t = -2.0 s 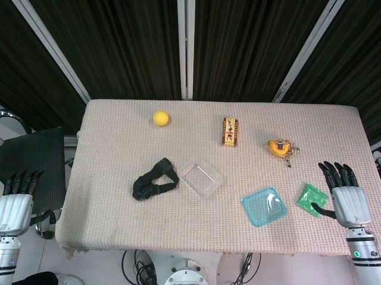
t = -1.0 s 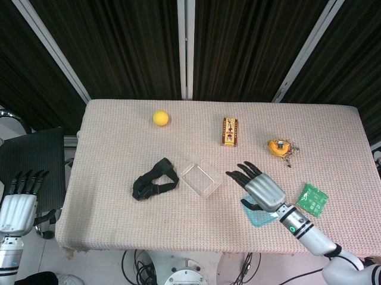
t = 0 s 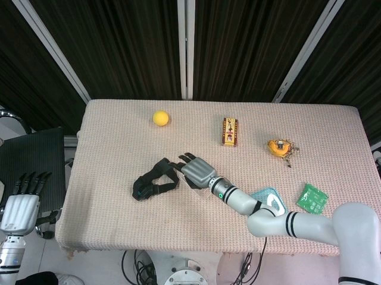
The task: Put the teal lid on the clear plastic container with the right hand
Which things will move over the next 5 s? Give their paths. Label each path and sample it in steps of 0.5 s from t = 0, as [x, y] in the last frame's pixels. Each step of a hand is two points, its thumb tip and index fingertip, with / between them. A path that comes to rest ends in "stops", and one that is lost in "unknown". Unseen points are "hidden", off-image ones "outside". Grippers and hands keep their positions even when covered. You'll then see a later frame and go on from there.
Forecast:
teal lid: [264, 207] [264, 207] [264, 207] [264, 207] [264, 207] [264, 207] [263, 206] [262, 205] [247, 206] [235, 188] [235, 183]
clear plastic container: [200, 179] [217, 182] [220, 180] [217, 176] [217, 176] [217, 175] [217, 175] [217, 175] [217, 175] [212, 167] [213, 168]
right robot hand: [187, 180]/[168, 163] [201, 194]/[182, 175] [222, 203]/[202, 173] [231, 193]/[216, 159] [251, 206]/[235, 171] [272, 222]/[255, 187] [270, 223]/[253, 190] [267, 221]/[251, 190] [253, 221]/[236, 191] [239, 204]/[224, 173] [241, 199]/[224, 167]

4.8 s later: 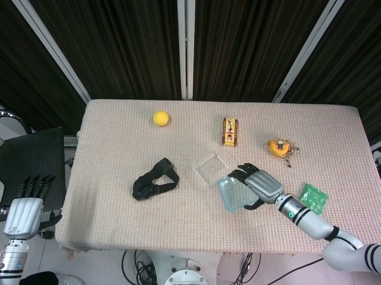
teal lid: [239, 191] [229, 172] [219, 168] [213, 166] [213, 167] [213, 167] [213, 166] [213, 164] stops
right robot hand: [244, 207]/[228, 175] [236, 186]/[217, 156] [227, 180]/[206, 153] [223, 177]/[201, 152] [223, 178]/[201, 153] [222, 178]/[201, 153] [222, 178]/[199, 151] [224, 178]/[200, 150] [228, 179]/[205, 151] [231, 180]/[207, 151] [230, 181]/[207, 153]

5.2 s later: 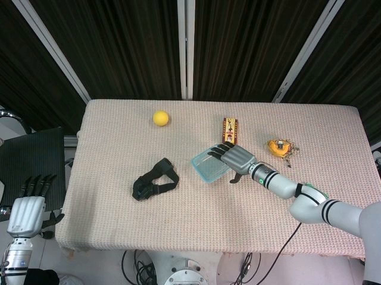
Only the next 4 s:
right robot hand: [230, 182]/[207, 153] [233, 185]/[210, 155] [241, 190]/[220, 159] [241, 192]/[220, 161] [232, 193]/[209, 163] [214, 194]/[188, 167] [217, 191]/[193, 163] [250, 189]/[236, 155] [289, 194]/[288, 153]

